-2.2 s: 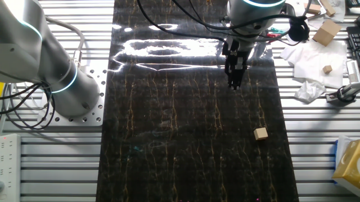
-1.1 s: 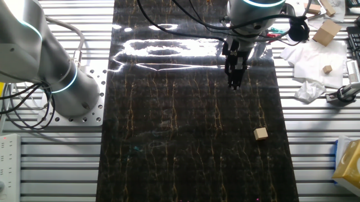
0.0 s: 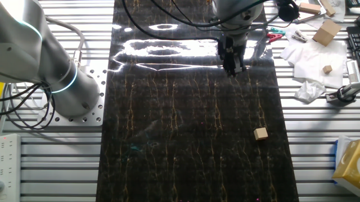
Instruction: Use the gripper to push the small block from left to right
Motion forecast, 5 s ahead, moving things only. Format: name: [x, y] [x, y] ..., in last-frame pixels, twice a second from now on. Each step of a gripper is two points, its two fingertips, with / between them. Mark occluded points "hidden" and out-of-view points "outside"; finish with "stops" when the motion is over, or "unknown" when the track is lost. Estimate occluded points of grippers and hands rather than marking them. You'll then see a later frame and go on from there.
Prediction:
gripper: [228, 71]/[230, 76] [229, 73]/[229, 74] [228, 73]/[229, 74] [229, 73]/[229, 74] [229, 73]/[229, 74] [228, 73]/[229, 74] [227, 66]/[231, 80] [225, 61]/[233, 84] [230, 62]/[237, 84] [236, 67]/[245, 90] [244, 75]/[254, 98]

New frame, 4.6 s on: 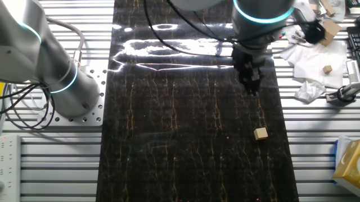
gripper: [237, 69]/[247, 91] [246, 76]/[256, 99] [256, 79]/[266, 103] [261, 85]/[272, 109] [265, 87]/[276, 111] [269, 87]/[279, 111] [273, 88]/[283, 112] [275, 90]/[286, 114] [273, 95]/[283, 120] [269, 100]/[279, 124] [266, 105]/[273, 123]

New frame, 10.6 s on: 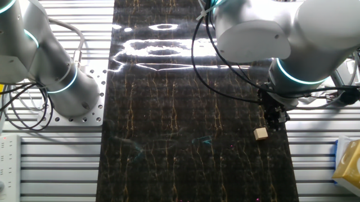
gripper: [261, 106]/[268, 124] [261, 106]/[268, 124] [261, 107]/[268, 124] [261, 107]/[268, 124] [260, 109]/[268, 127] [261, 110]/[271, 134] [262, 113]/[272, 137] [262, 115]/[272, 138] [262, 116]/[272, 139] [262, 118]/[271, 141] [261, 118]/[269, 141]

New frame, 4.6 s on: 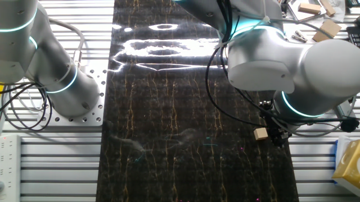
small wooden block: [261, 134] [261, 134] [261, 134] [260, 134] [260, 133] [260, 132] [260, 128] [260, 126] [260, 122] [260, 117] [260, 111]
gripper: [262, 118]/[271, 141] [260, 118]/[268, 141] [256, 119]/[263, 142] [257, 117]/[263, 140] [258, 115]/[263, 138] [258, 114]/[263, 137] [260, 110]/[263, 133] [260, 108]/[263, 131] [260, 105]/[264, 127] [261, 100]/[263, 123] [261, 98]/[262, 115]

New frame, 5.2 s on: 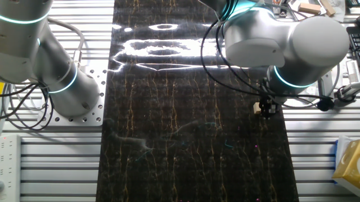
small wooden block: [259, 108] [259, 106] [259, 103] [258, 99] [256, 93] [256, 88] [257, 83] [257, 81] stops
gripper: [261, 98]/[262, 114] [261, 92]/[261, 109] [260, 86]/[261, 108] [260, 82]/[259, 104] [258, 77]/[258, 98] [258, 73]/[257, 93] [260, 68]/[258, 89] [262, 64]/[260, 85] stops

